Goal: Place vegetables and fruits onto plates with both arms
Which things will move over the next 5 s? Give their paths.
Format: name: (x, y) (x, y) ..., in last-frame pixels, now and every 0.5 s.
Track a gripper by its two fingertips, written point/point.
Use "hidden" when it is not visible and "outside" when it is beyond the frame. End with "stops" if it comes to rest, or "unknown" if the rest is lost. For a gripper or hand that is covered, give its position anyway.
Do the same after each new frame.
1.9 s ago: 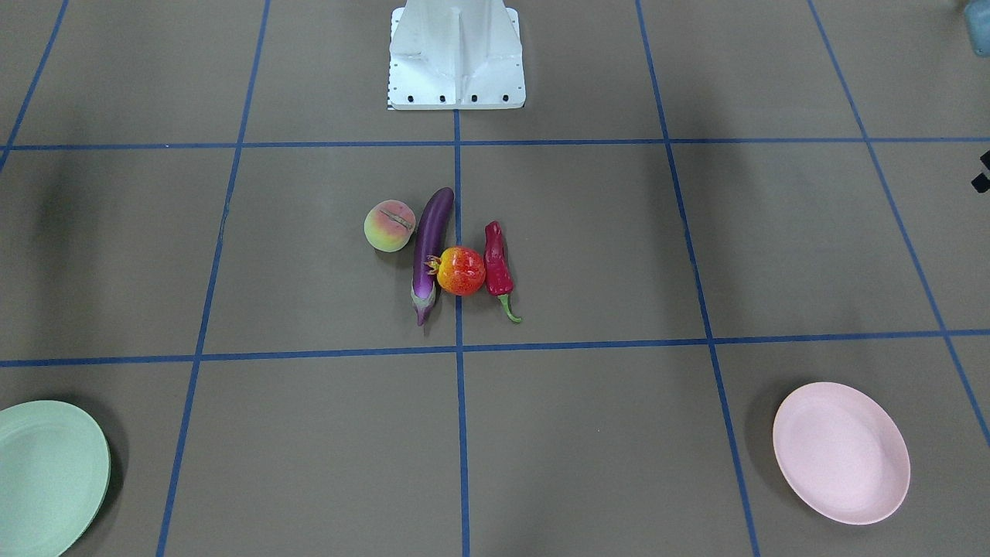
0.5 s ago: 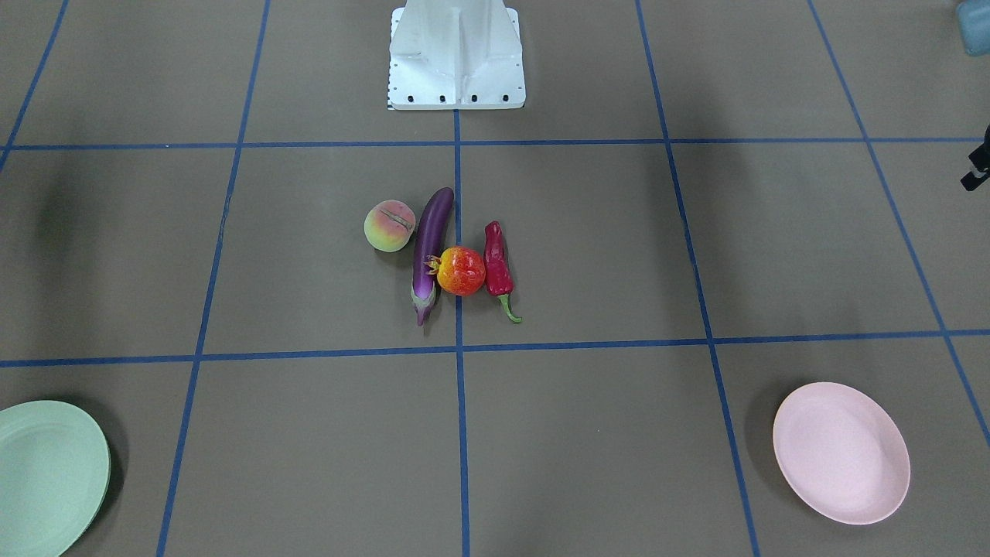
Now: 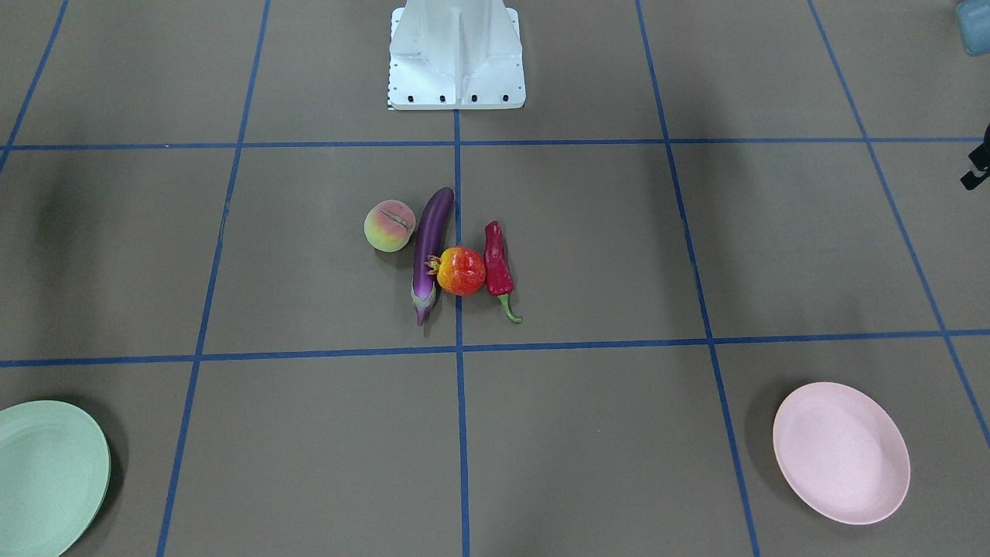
robot's left gripper: outside/(967, 185) outside/(967, 184) outside/(965, 179) outside/(966, 179) outside/(966, 181) outside/(959, 200) (959, 242)/(900, 235) (801, 265)/(746, 260) (635, 245)/(582, 241) (546, 242)/(492, 235) (517, 249)/(467, 242)
robot's right gripper: outside outside outside outside outside outside (1, 270)/outside (49, 278)/outside (63, 280)/outside (85, 281)/(18, 303) (139, 283)/(76, 300)

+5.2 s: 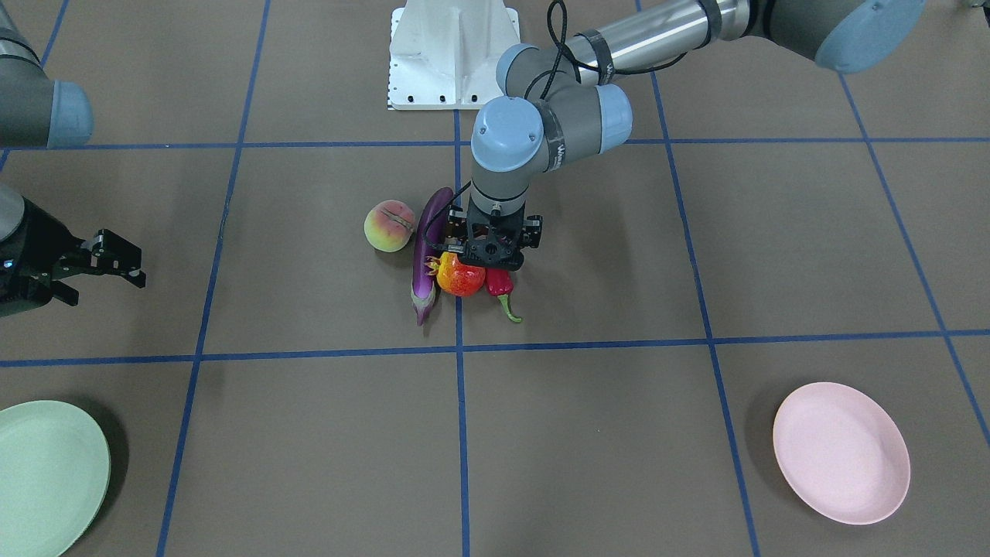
red chili pepper: (498, 266) (497, 269) (497, 272) (628, 319) (762, 366) (855, 417) (855, 437) (849, 455) (845, 469) stops
robot's left gripper: (514, 252)/(465, 245) (508, 255)/(476, 251) (511, 255)/(495, 253) (605, 276)/(589, 275) (746, 336)/(728, 336) (855, 414)/(837, 416) (866, 451)/(840, 455) (884, 453)/(824, 463) (878, 453)/(817, 464) stops
robot's right gripper: (142, 283)/(79, 300) (143, 284)/(80, 301) (164, 285)/(102, 299) (258, 282)/(199, 291) (344, 261)/(287, 264) (408, 238)/(354, 237) (441, 227)/(387, 225) (465, 241)/(411, 236) (485, 266)/(431, 257) (485, 276)/(433, 265) (484, 276)/(433, 264)

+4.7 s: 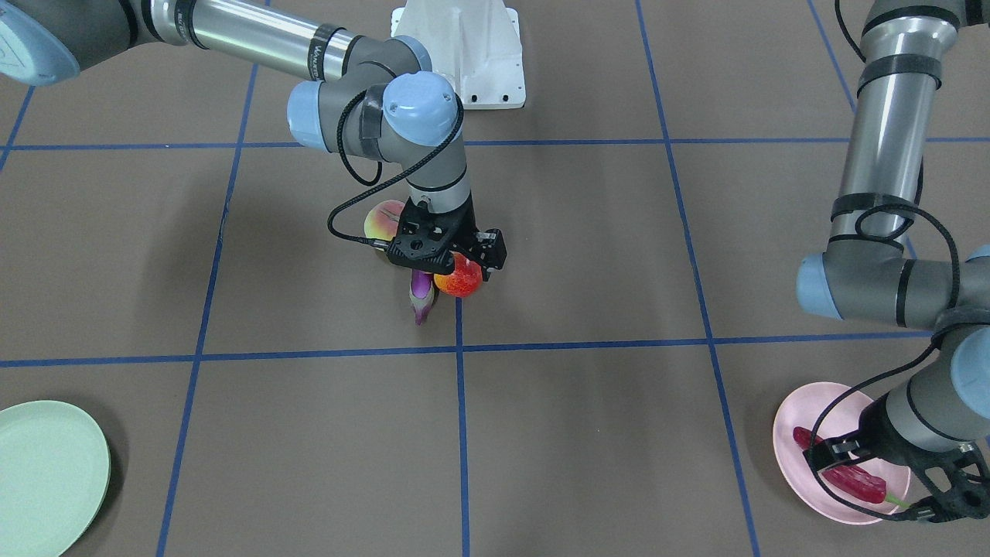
red-orange pomegranate: (458, 274) (468, 274) (475, 274) (476, 275) (476, 277) (476, 279) (476, 280) (486, 279) (417, 314) (341, 352) (243, 387)
robot's left gripper: (873, 452)/(813, 465) (873, 449)/(814, 463) (873, 448)/(814, 462) (873, 442)/(815, 457) (871, 440)/(813, 456) (867, 439)/(810, 456) (865, 435)/(809, 452) (861, 435)/(805, 453) (849, 433)/(794, 451) (833, 430)/(778, 448) (695, 372)/(643, 391)
robot's right gripper: (485, 277)/(433, 266) (485, 274)/(433, 263) (486, 272)/(437, 261) (496, 272)/(448, 259) (497, 274)/(450, 261) (494, 282)/(447, 268) (494, 288)/(454, 276) (505, 285)/(465, 273) (495, 287)/(452, 273) (318, 380)/(269, 362) (55, 487)/outside

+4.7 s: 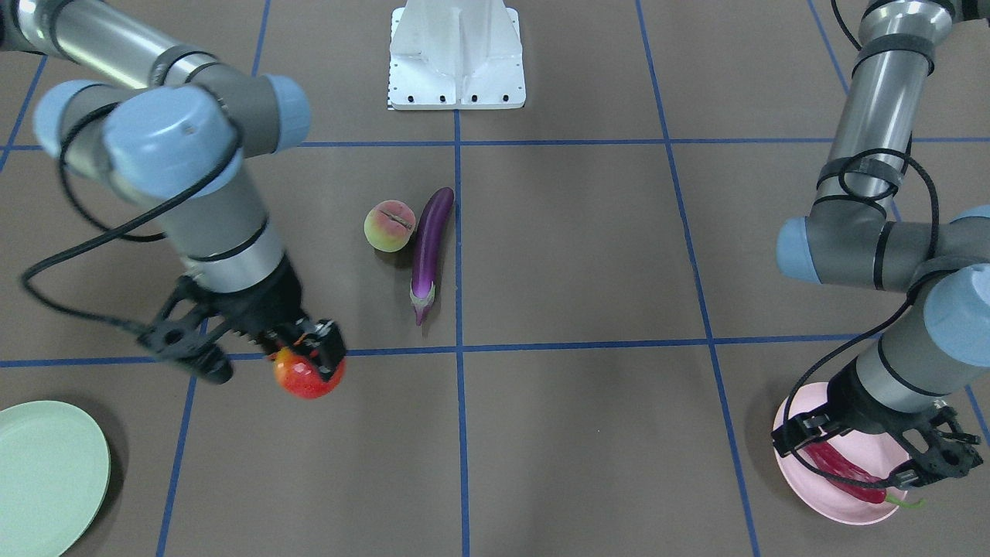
red-orange pomegranate: (308, 368) (194, 402) (81, 436) (1, 460) stops
purple eggplant: (428, 252) (428, 252) (428, 252) (428, 252) (429, 252) (430, 253) (431, 254) (479, 300) (529, 349) (673, 393) (825, 437)
robot's left gripper: (796, 418)/(743, 438) (614, 328)/(560, 345) (489, 245)/(435, 259) (451, 237)/(397, 249) (454, 262)/(399, 264) (458, 271)/(406, 272) (446, 274)/(408, 274) (437, 283)/(416, 283) (521, 348)/(498, 348) (715, 434)/(691, 436) (886, 485)/(862, 491)
robot's right gripper: (198, 438)/(145, 419) outside outside outside outside outside outside (108, 418)/(39, 412) (278, 333)/(220, 327) (357, 280)/(304, 273) (369, 263)/(317, 256)

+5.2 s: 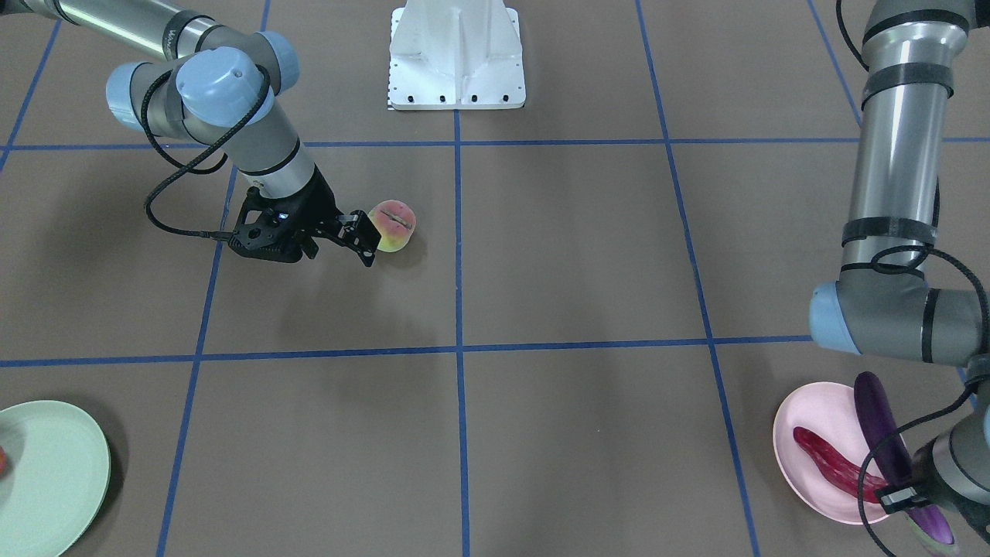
purple eggplant: (893, 456) (875, 458) (863, 460) stops
pink-yellow peach: (390, 226) (390, 226) (390, 226) (390, 226) (390, 226) (390, 226) (391, 227) (394, 229) (351, 256) (280, 299) (209, 342)
robot's left gripper: (920, 493)/(895, 500) (895, 491)/(870, 498) (875, 485)/(843, 492) (887, 488)/(819, 502) (854, 458)/(784, 474) (843, 451)/(774, 468) (838, 445)/(770, 463) (833, 440)/(766, 459) (828, 438)/(762, 457) (821, 435)/(755, 453) (785, 423)/(722, 441)
robot's right gripper: (369, 262)/(317, 256) (367, 263)/(315, 256) (364, 263)/(312, 256) (358, 257)/(306, 251) (372, 230)/(322, 224) (410, 208)/(362, 202) (418, 209)/(369, 201) (425, 227)/(376, 217) (415, 238)/(372, 229) (393, 249)/(348, 239) (256, 337)/(200, 326)

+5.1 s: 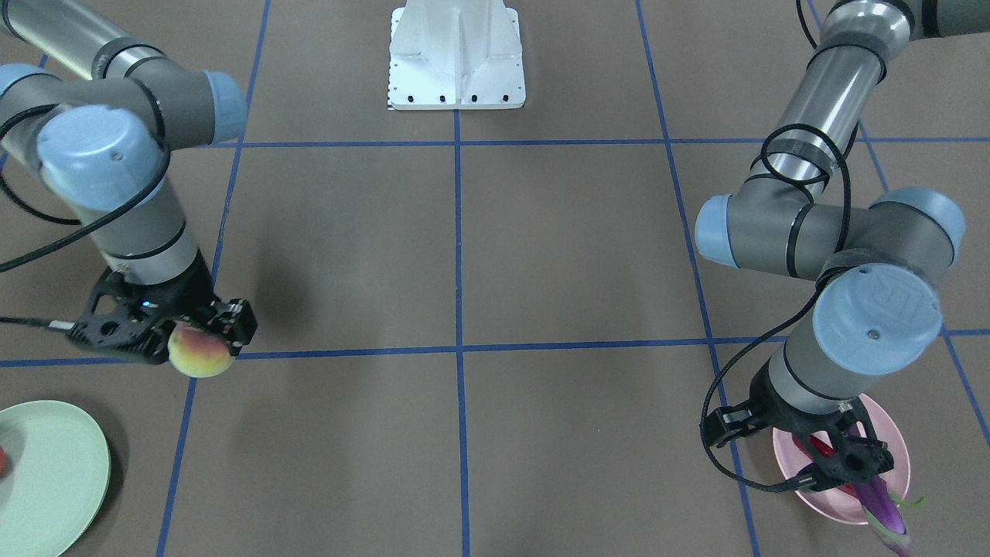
pink-yellow peach: (201, 347) (86, 440) (61, 453) (45, 461) (48, 462) (50, 462) stops
robot's left gripper: (782, 422)/(719, 440) (772, 418)/(709, 434) (770, 412)/(708, 427) (773, 405)/(711, 421) (793, 358)/(733, 369) (829, 291)/(768, 290) (928, 236)/(867, 227) (978, 215)/(917, 206) (979, 203)/(917, 196) (984, 181)/(921, 175) outside/(949, 158)
robot's right gripper: (238, 349)/(181, 338) (123, 443)/(62, 432) (85, 465)/(23, 454) (48, 472)/outside (31, 424)/outside (65, 283)/outside (48, 237)/outside outside outside outside outside

